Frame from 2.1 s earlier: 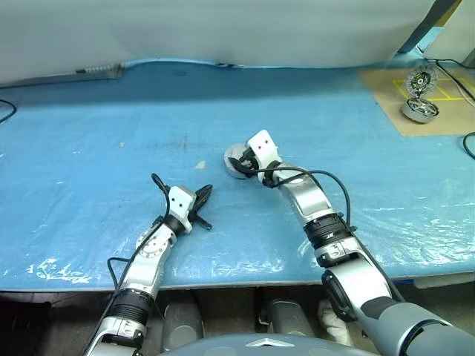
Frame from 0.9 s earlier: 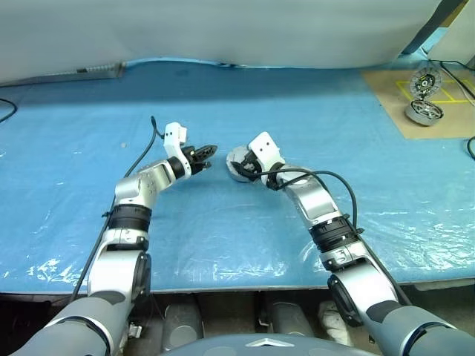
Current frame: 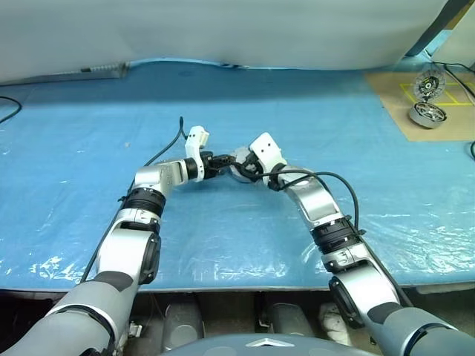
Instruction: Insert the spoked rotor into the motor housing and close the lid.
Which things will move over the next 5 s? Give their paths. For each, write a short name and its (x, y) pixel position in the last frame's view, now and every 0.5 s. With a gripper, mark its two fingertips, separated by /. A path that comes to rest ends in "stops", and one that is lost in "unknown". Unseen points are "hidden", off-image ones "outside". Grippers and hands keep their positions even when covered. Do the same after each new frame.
round gray motor housing: (246, 164) (252, 171) stops
left gripper: (235, 158)/(232, 162) (240, 155)/(237, 159) (237, 154)/(234, 159) (220, 135)/(217, 139) (225, 144)/(221, 148) (246, 166)/(242, 170) (241, 164)/(237, 168) stops
right gripper: (234, 163)/(251, 150) (236, 172)/(260, 155) (237, 171)/(260, 154) (237, 175)/(260, 156) (237, 175)/(260, 156) (237, 175)/(259, 156) (237, 175)/(259, 156) (237, 177)/(258, 156) (237, 177)/(258, 156) (236, 178)/(255, 155) (236, 172)/(259, 156)

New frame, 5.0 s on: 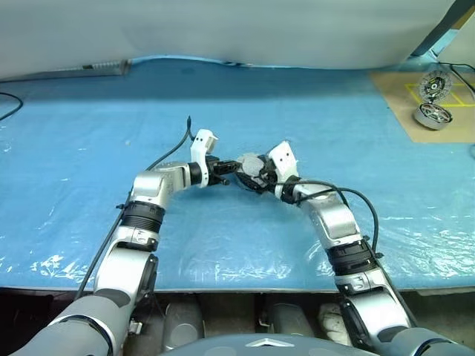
right gripper: (236, 172)/(259, 156) (235, 173)/(257, 155) (233, 173)/(255, 154) (238, 172)/(258, 155) (240, 172)/(257, 155) (240, 170)/(257, 154) (245, 170)/(261, 155) (245, 172)/(261, 156) (246, 173)/(260, 156) (241, 173)/(260, 153) (245, 165)/(266, 153)

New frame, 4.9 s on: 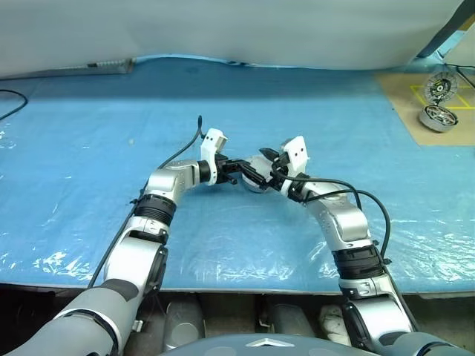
round gray motor housing: (259, 174) (261, 174) (261, 174) (252, 177) (250, 178) (251, 168) (245, 156) (235, 156) (223, 158) (210, 154) (212, 150)
left gripper: (249, 163)/(245, 167) (251, 163)/(246, 167) (251, 164)/(246, 168) (244, 163)/(240, 168) (251, 163)/(245, 168) (228, 154)/(224, 170) (228, 151)/(226, 172) (228, 149)/(225, 169) (227, 147)/(221, 166) (213, 141)/(207, 160) (211, 138)/(205, 155)
right gripper: (240, 164)/(260, 150) (268, 168)/(291, 165) (258, 169)/(264, 175) (262, 174)/(265, 181) (256, 181)/(259, 188) (257, 172)/(260, 182) (250, 162)/(253, 171) (245, 163)/(248, 170) (241, 167)/(244, 172) (254, 173)/(276, 170) (253, 179)/(279, 168)

